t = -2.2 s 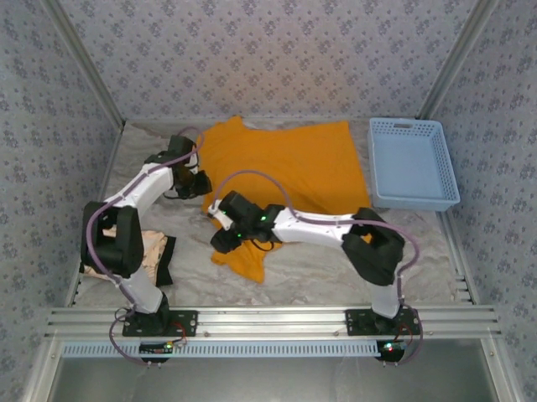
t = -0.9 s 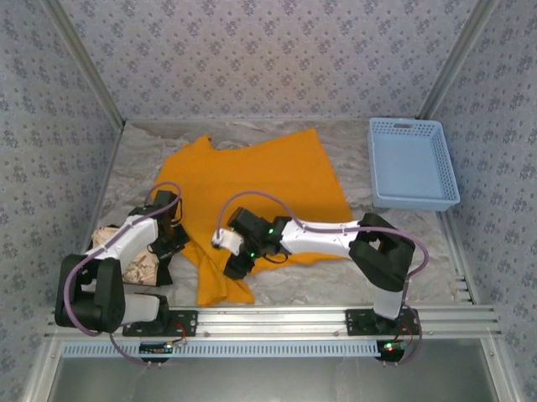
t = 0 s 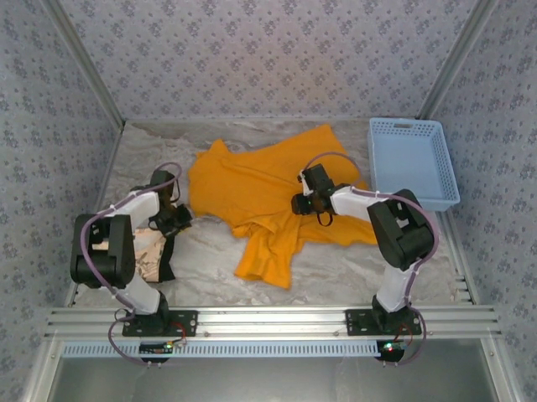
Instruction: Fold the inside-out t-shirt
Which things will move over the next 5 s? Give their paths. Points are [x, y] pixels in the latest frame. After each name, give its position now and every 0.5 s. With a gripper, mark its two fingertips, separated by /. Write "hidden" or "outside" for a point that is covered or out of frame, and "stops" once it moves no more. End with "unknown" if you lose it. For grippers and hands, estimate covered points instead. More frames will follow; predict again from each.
orange t-shirt: [283, 198] [283, 200] [285, 203] [285, 204] [283, 203] [281, 203] [280, 203] [279, 204] [278, 205] [273, 207] [267, 210]
robot's left gripper: [185, 230]/[187, 229] [191, 200]/[197, 196] [208, 189]/[213, 187] [212, 179]/[216, 178] [212, 174]/[218, 172] [209, 175]/[215, 173] [209, 174]/[215, 172] [207, 171]/[214, 169] [197, 188]/[206, 185] [215, 232]/[215, 232] [203, 235]/[210, 232]
robot's right gripper: [295, 207]/[304, 206] [254, 227]/[265, 218] [232, 248]/[239, 241] [220, 269]/[222, 265] [226, 257]/[234, 246] [222, 250]/[225, 247] [214, 268]/[214, 268] [225, 282]/[231, 268] [228, 291]/[233, 277] [249, 298]/[249, 297] [258, 288]/[262, 278]

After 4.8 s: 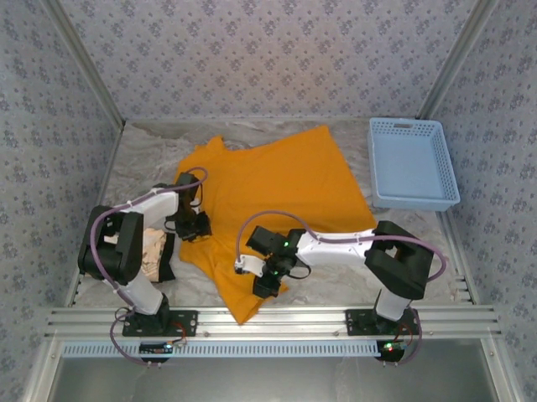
orange t-shirt: [268, 210] [266, 210] [266, 209] [272, 205] [268, 209] [268, 209] [275, 205] stops
robot's left gripper: [202, 239]/[208, 237] [202, 210]/[210, 207] [204, 190]/[211, 188] [218, 172]/[226, 171] [195, 194]/[203, 191] [196, 152]/[203, 149] [214, 147]/[221, 144] [213, 145]/[220, 143] [208, 176]/[230, 187] [224, 265]/[222, 291] [218, 273]/[215, 290]
robot's right gripper: [256, 295]/[257, 293] [284, 226]/[295, 221] [328, 230]/[339, 234] [327, 241]/[342, 247] [326, 209]/[339, 213] [313, 148]/[324, 151] [330, 150]/[339, 156] [334, 147]/[346, 153] [321, 161]/[338, 152] [336, 273]/[336, 251] [354, 282]/[354, 267]

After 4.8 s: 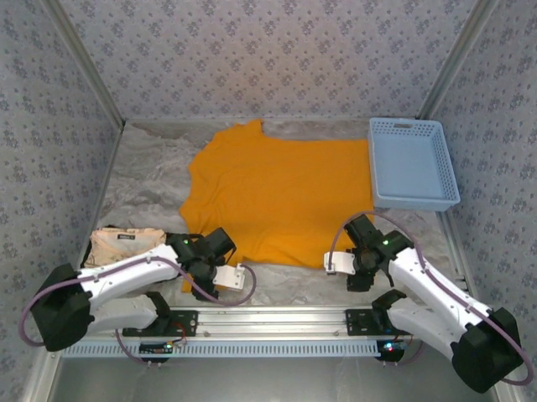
robot's left gripper: [220, 273]/[215, 295] [214, 273]/[211, 285] [209, 276]/[209, 277] [202, 277]/[201, 278] [206, 236]/[206, 237] [213, 216]/[213, 216] [232, 180]/[230, 197] [179, 150]/[209, 165] [182, 234]/[197, 228] [182, 240]/[183, 240] [180, 232]/[191, 228]
robot's right gripper: [350, 284]/[349, 265] [358, 278]/[357, 270] [357, 279]/[357, 278] [358, 282]/[358, 281] [356, 240]/[356, 240] [359, 228]/[359, 228] [358, 223]/[363, 216] [310, 206]/[316, 194] [254, 233]/[257, 221] [267, 243]/[267, 232] [255, 214]/[257, 201]

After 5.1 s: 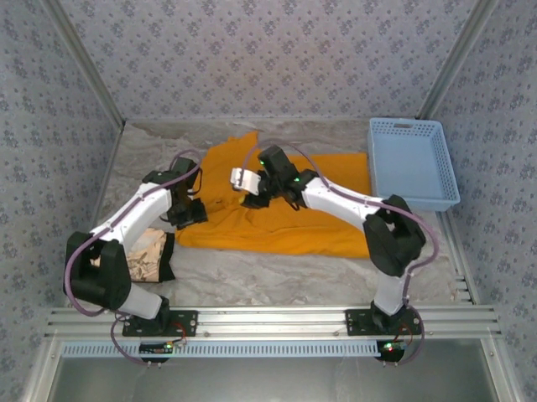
orange t-shirt: [276, 200] [276, 200] [276, 200] [276, 200] [276, 200] [273, 203] [272, 203] [272, 203] [272, 203] [274, 206] [283, 216]
robot's left gripper: [190, 226]/[201, 222] [208, 208]/[221, 203] [201, 202]/[208, 200] [192, 195]/[207, 190] [207, 233]/[222, 228] [199, 233]/[216, 226] [191, 197]/[218, 188] [203, 163]/[226, 156] [206, 201]/[232, 196] [212, 243]/[237, 243] [216, 261]/[243, 260]
robot's right gripper: [241, 201]/[243, 188] [245, 205]/[248, 193] [251, 200]/[251, 199] [269, 176]/[276, 171] [326, 212]/[343, 212] [340, 249]/[354, 254] [338, 220]/[362, 224] [328, 170]/[349, 173] [315, 213]/[336, 215] [324, 249]/[338, 253] [341, 255]/[359, 262]

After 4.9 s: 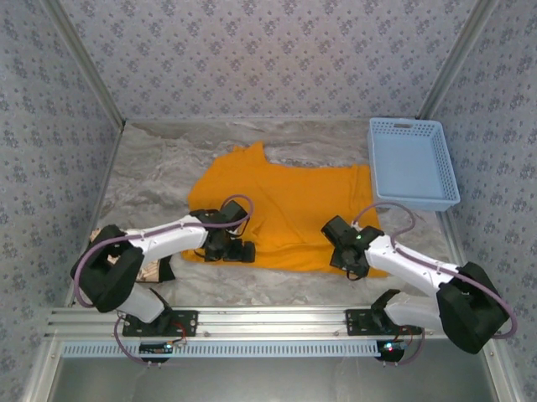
robot's left gripper: [222, 259]/[248, 259] [198, 196]/[224, 188] [213, 147]/[234, 142] [223, 145]/[239, 142] [227, 148]/[237, 147] [244, 155]/[244, 155] [240, 149]/[240, 149] [237, 138]/[238, 138] [231, 141]/[237, 141] [218, 147]/[229, 144] [232, 148]/[232, 148]
robot's right gripper: [340, 262]/[355, 267] [347, 193]/[365, 201] [348, 156]/[363, 162] [346, 163]/[360, 169] [347, 164]/[360, 169] [346, 163]/[362, 170] [349, 165]/[362, 175] [353, 156]/[367, 165] [353, 163]/[358, 167] [356, 163]/[356, 163] [356, 163]/[356, 163]

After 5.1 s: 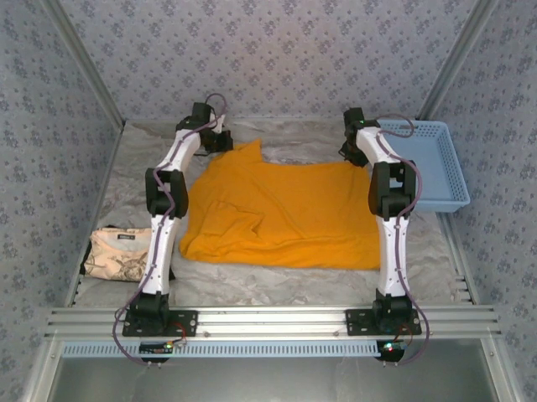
orange t-shirt: [281, 212] [282, 203] [284, 213] [285, 222] stops
robot's left gripper: [231, 147]/[231, 147] [223, 124]/[223, 124] [244, 171]/[244, 171] [223, 194]/[223, 194] [204, 199]/[220, 210] [190, 195]/[210, 192] [194, 212]/[205, 207] [194, 212]/[203, 206] [191, 213]/[201, 207] [190, 211]/[204, 202] [201, 223]/[213, 216]
robot's right gripper: [356, 161]/[356, 162] [358, 145]/[358, 145] [358, 170]/[358, 170] [366, 194]/[366, 194] [367, 196]/[375, 201] [292, 179]/[303, 177] [224, 205]/[237, 197] [231, 198]/[232, 198] [248, 226]/[249, 225] [258, 248]/[269, 239] [221, 238]/[238, 230]

